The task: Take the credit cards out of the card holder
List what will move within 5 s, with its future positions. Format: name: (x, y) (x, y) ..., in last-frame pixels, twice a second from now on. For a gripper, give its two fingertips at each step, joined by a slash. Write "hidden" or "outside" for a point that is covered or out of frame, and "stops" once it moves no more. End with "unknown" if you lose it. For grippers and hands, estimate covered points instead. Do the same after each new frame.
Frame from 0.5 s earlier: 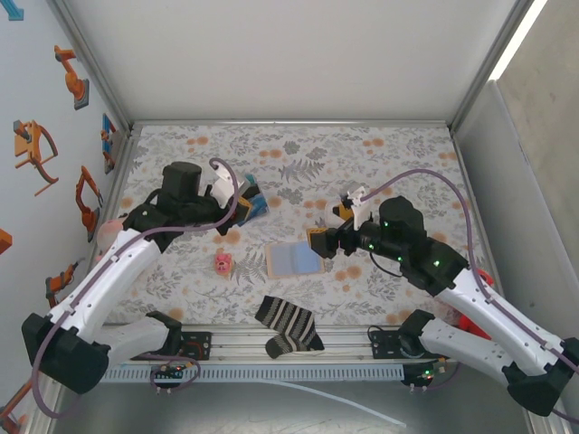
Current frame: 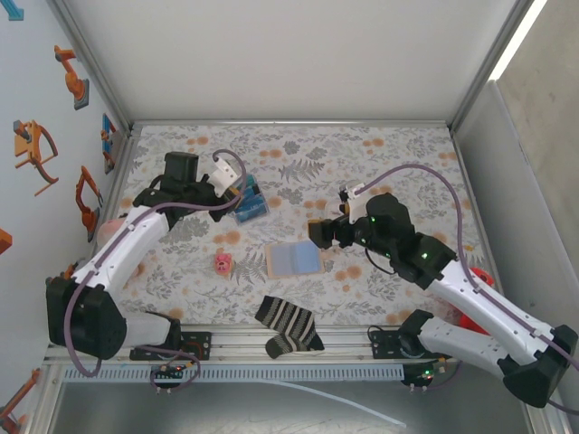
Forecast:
blue credit card: (245, 184) (240, 184) (234, 185) (233, 186) (237, 189) (242, 195) (247, 200) stops
robot's left gripper: (240, 197)/(240, 197) (237, 193)/(237, 193) (230, 188)/(230, 188) (228, 186)/(228, 186) (239, 190)/(239, 190) (250, 200)/(250, 200) (249, 199)/(249, 199) (247, 196)/(249, 201) (247, 198)/(248, 199) (248, 196)/(248, 196) (248, 192)/(248, 192)

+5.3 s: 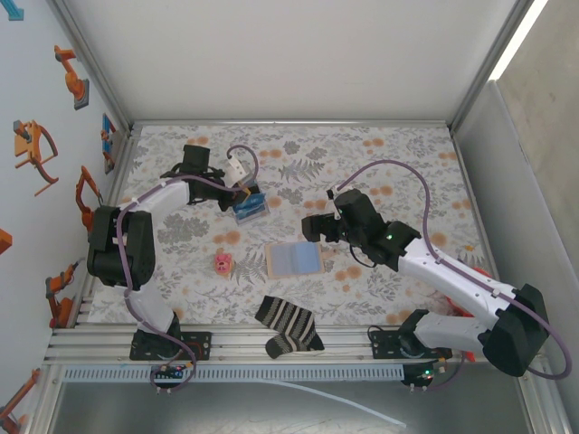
red plush toy: (470, 301) (470, 301) (471, 300) (474, 297) (475, 296) (475, 296) (475, 296) (475, 296) (474, 296) (473, 308) (474, 320)
robot's left gripper: (249, 194)/(249, 195) (245, 193)/(247, 196) (239, 188)/(244, 197) (198, 184)/(224, 203) (156, 207)/(190, 210) (158, 210)/(190, 212) (155, 201)/(189, 203) (159, 200)/(192, 203) (169, 206)/(200, 209) (158, 200)/(189, 198) (160, 202)/(190, 200)
robot's right gripper: (307, 222)/(338, 217) (307, 222)/(338, 217) (311, 221)/(342, 216) (347, 218)/(382, 217) (382, 213)/(418, 217) (394, 207)/(429, 214) (401, 201)/(436, 210) (405, 203)/(439, 212) (408, 203)/(442, 213) (404, 201)/(436, 210) (396, 206)/(427, 212)

